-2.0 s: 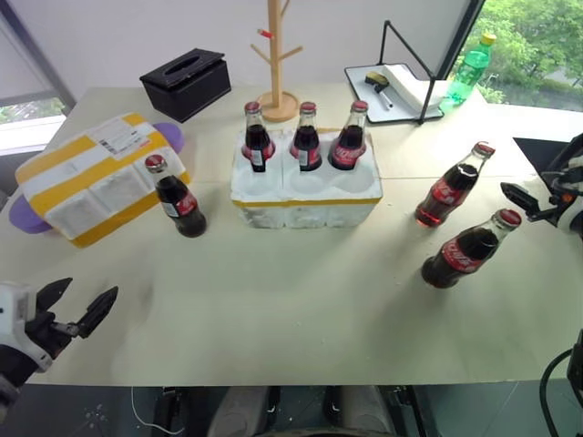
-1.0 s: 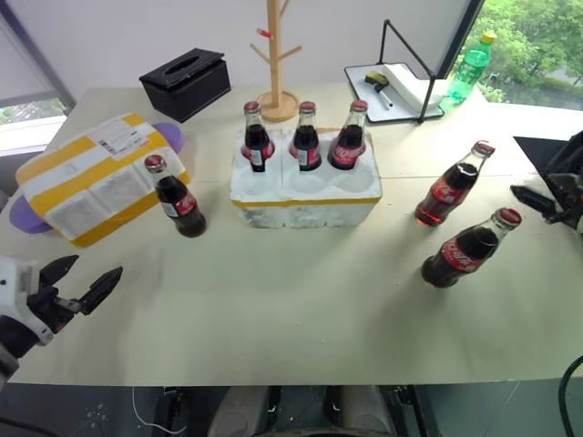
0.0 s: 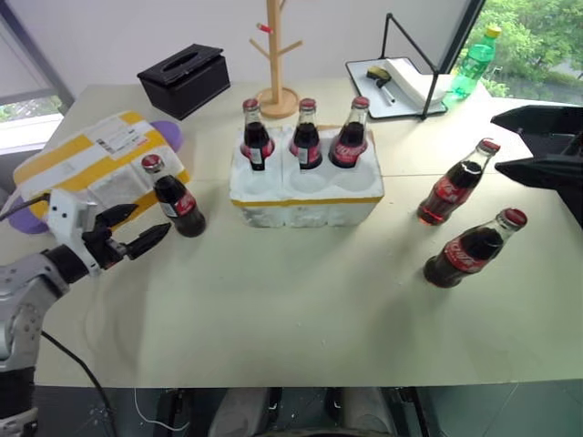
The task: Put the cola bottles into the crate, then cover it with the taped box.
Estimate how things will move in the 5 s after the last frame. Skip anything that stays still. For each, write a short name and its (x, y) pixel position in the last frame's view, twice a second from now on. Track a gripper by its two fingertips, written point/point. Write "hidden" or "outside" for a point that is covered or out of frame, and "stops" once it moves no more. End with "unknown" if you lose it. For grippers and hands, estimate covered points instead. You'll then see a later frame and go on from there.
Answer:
glass cola bottle: (178, 198) (178, 198) (172, 190) (166, 179) (237, 98) (252, 151) (255, 169) (261, 169) stops
left gripper: (138, 205)/(170, 224) (164, 192)/(192, 215) (170, 185)/(197, 204) (173, 178)/(198, 194) (248, 111)/(270, 127) (264, 156)/(277, 177) (266, 156)/(276, 184) (239, 189)/(243, 232) (245, 198)/(250, 241) (254, 199)/(260, 240) (257, 195)/(265, 236)
right gripper: (495, 166)/(490, 120) (494, 176)/(487, 127) (480, 183)/(476, 135) (466, 188)/(467, 142) (456, 185)/(465, 143) (454, 182)/(469, 146) (449, 178)/(466, 142) (492, 151)/(516, 122) (526, 234)/(553, 205) (498, 280)/(531, 260) (477, 268)/(509, 251)

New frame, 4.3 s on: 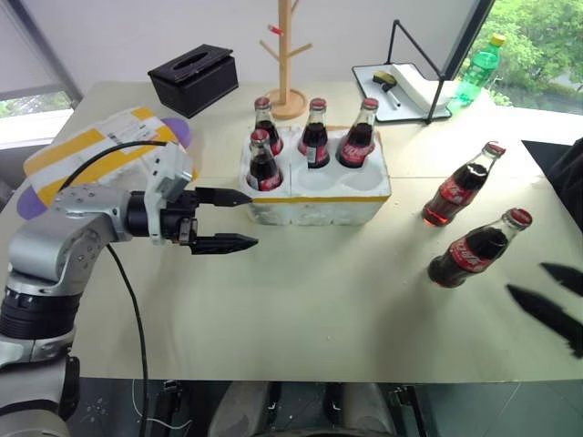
glass cola bottle: (475, 249) (474, 248) (472, 246) (475, 246) (428, 198) (381, 151) (339, 130) (318, 150) (305, 166) stops
white foam box with yellow tape: (108, 173) (108, 173) (108, 173) (108, 173) (102, 175) (96, 176) stops
left gripper: (252, 200)/(259, 241) (256, 197)/(263, 238) (259, 193)/(267, 234) (261, 190)/(271, 231) (259, 192)/(270, 234) (256, 194)/(269, 237) (255, 196)/(268, 239) (257, 193)/(271, 237) (261, 193)/(274, 238) (267, 192)/(279, 237) (274, 192)/(284, 236)
right gripper: (507, 285)/(539, 264) (486, 273)/(518, 255) (465, 260)/(496, 246) (445, 247)/(478, 237) (396, 203)/(427, 192) (348, 158)/(375, 147) (304, 140)/(331, 128) (294, 161)/(322, 143) (306, 179)/(332, 157) (358, 182)/(389, 167) (409, 184)/(445, 178)

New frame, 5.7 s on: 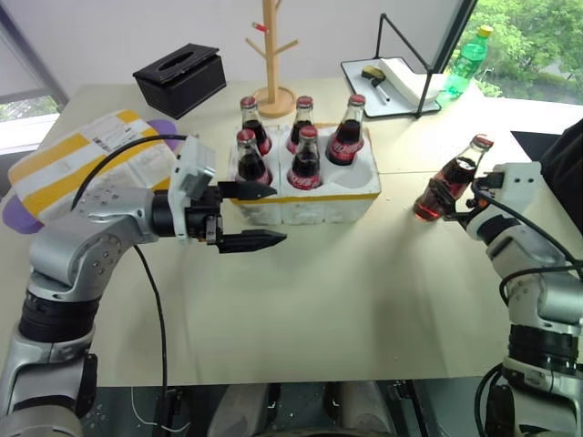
glass cola bottle: (451, 180) (453, 178) (432, 76) (361, 135) (341, 163) (341, 164) (351, 165) stops
white foam box with yellow tape: (93, 178) (93, 178) (84, 182) (84, 182) (80, 184) (84, 182) (94, 178) (91, 178) (92, 172) (93, 165) (128, 51)
left gripper: (277, 191)/(287, 237) (276, 190)/(287, 235) (275, 188)/(287, 234) (263, 177)/(277, 220) (254, 177)/(268, 218) (121, 166)/(162, 200) (0, 229)/(23, 240) (13, 209)/(33, 228) (19, 198)/(30, 212) (21, 188)/(27, 199) (19, 63)/(26, 74)
right gripper: (430, 180)/(465, 178) (424, 181)/(455, 175) (389, 87)/(423, 77) (331, 147)/(358, 137) (318, 168)/(351, 148) (396, 108)/(424, 94) (383, 180)/(381, 139) (382, 184)/(382, 141) (390, 182)/(394, 140) (396, 191)/(402, 152) (399, 192)/(410, 156)

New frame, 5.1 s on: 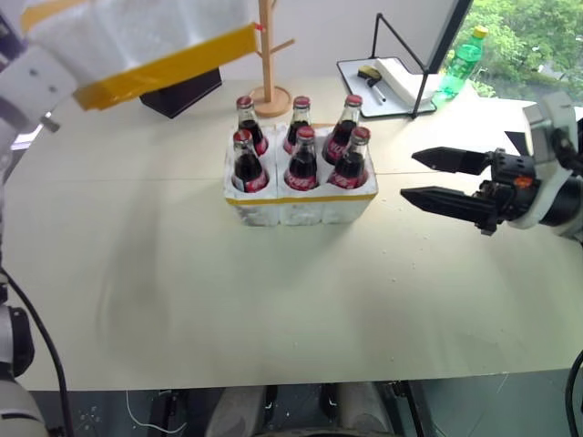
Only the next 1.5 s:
white foam box with yellow tape: (137, 23) (261, 45) (305, 118) (305, 137)
left gripper: (18, 32)/(25, 44) (132, 32)/(136, 38) (199, 99)/(202, 111) (206, 128)/(208, 139)

